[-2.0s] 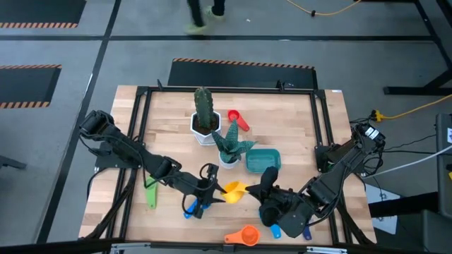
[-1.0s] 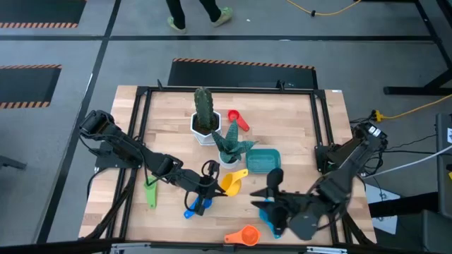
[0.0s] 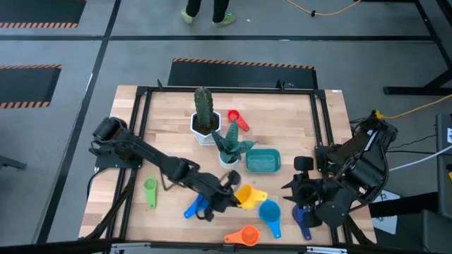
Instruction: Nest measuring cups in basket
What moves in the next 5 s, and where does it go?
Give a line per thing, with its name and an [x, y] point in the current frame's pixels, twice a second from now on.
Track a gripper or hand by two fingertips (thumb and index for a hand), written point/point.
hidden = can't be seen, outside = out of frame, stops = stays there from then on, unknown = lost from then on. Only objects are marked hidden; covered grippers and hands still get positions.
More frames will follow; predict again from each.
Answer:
yellow measuring cup: [249, 197] [264, 208] [258, 206] [253, 204] [252, 203] [252, 202] [253, 200] [254, 198] [255, 198] [257, 198] [259, 196]
robot's left gripper: [242, 206]/[242, 206] [254, 215]/[254, 215] [250, 204]/[249, 204] [241, 206]/[241, 207] [241, 206]/[241, 206] [242, 205]/[242, 205] [243, 202]/[243, 203] [243, 201]/[243, 201] [245, 201]/[245, 201] [247, 199]/[246, 199] [248, 197]/[247, 198]
robot's right gripper: [284, 196]/[283, 187] [292, 185]/[291, 177] [275, 180]/[274, 174] [265, 176]/[265, 171] [259, 179]/[261, 174] [253, 188]/[255, 183] [251, 188]/[253, 183] [253, 189]/[255, 184] [257, 192]/[259, 187] [259, 194]/[261, 189] [260, 192]/[261, 190]

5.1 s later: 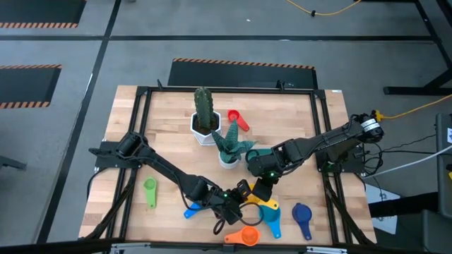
yellow measuring cup: [260, 196] [260, 195] [262, 194] [272, 200] [280, 211] [280, 215] [278, 214] [276, 214] stops
robot's left gripper: [249, 197]/[247, 198] [249, 197]/[248, 199] [250, 198]/[248, 200] [251, 193]/[250, 194] [251, 194]/[249, 196] [251, 195]/[249, 197] [251, 195]/[249, 197] [251, 195]/[249, 197] [251, 195]/[249, 197] [249, 206]/[247, 209] [247, 207]/[246, 209]
robot's right gripper: [260, 192]/[261, 190] [261, 190]/[261, 190] [261, 189]/[261, 189] [273, 189]/[273, 189] [284, 203]/[284, 203] [280, 204]/[280, 204] [278, 204]/[278, 204] [276, 205]/[277, 203] [277, 205]/[278, 203] [290, 210]/[291, 208] [288, 209]/[289, 207]

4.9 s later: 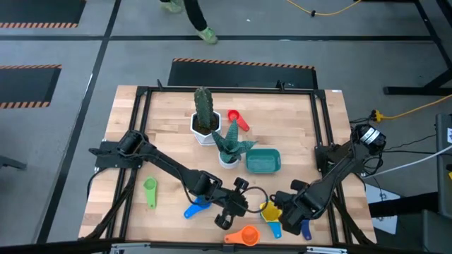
passer-by's hand: outside outside [260, 11]/[256, 16] [322, 45]/[322, 49] [384, 78]/[387, 83] [434, 104]/[439, 110] outside outside outside outside outside
robot's left gripper: [247, 207]/[245, 210] [252, 214]/[251, 216] [257, 215]/[256, 218] [259, 213]/[258, 216] [259, 213]/[258, 216] [258, 213]/[257, 215] [256, 211]/[255, 214] stops
robot's right gripper: [289, 210]/[289, 208] [288, 208]/[289, 206] [289, 213]/[289, 211] [284, 219]/[284, 217] [282, 218]/[283, 216] [287, 219]/[288, 217] [302, 231]/[302, 229] [305, 233]/[306, 225] [315, 246]/[316, 237] [315, 253]/[315, 244] [312, 248]/[311, 239]

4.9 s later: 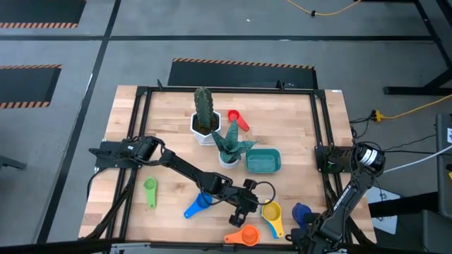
robot's right gripper: [312, 250]/[312, 241] [316, 251]/[315, 242] outside/[317, 253] [309, 248]/[309, 242] [308, 241]/[308, 235] [308, 241]/[308, 235] [308, 239]/[307, 233] [309, 240]/[309, 235] [315, 249]/[315, 243] [317, 252]/[316, 243] [323, 252]/[324, 239]

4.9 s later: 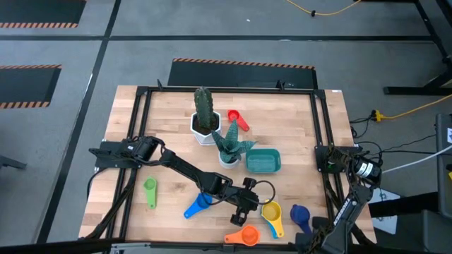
robot's right gripper: [321, 253]/[322, 240] [326, 250]/[328, 237] [321, 232]/[324, 220] [318, 219]/[320, 207] [308, 232]/[313, 222] [311, 238]/[317, 228] [308, 238]/[313, 229] stops

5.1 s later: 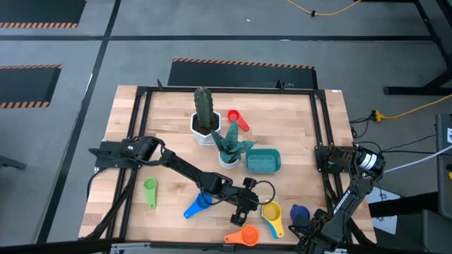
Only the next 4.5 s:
navy blue measuring cup: [302, 219] [300, 220] [299, 220] [298, 221] [296, 215] [296, 213] [298, 214] [285, 216] [278, 220] [273, 221]
passer-by's hand: outside outside outside outside outside outside outside [396, 64]/[399, 72] [344, 37]/[346, 44] [275, 10]/[273, 15]
robot's right gripper: [308, 239]/[313, 230] [308, 239]/[313, 230] [308, 237]/[312, 232] [307, 236]/[310, 231] [300, 231]/[303, 226] [302, 228]/[302, 227] [304, 231]/[305, 231] [288, 238]/[288, 237] [281, 241]/[281, 241] [278, 240]/[278, 240]

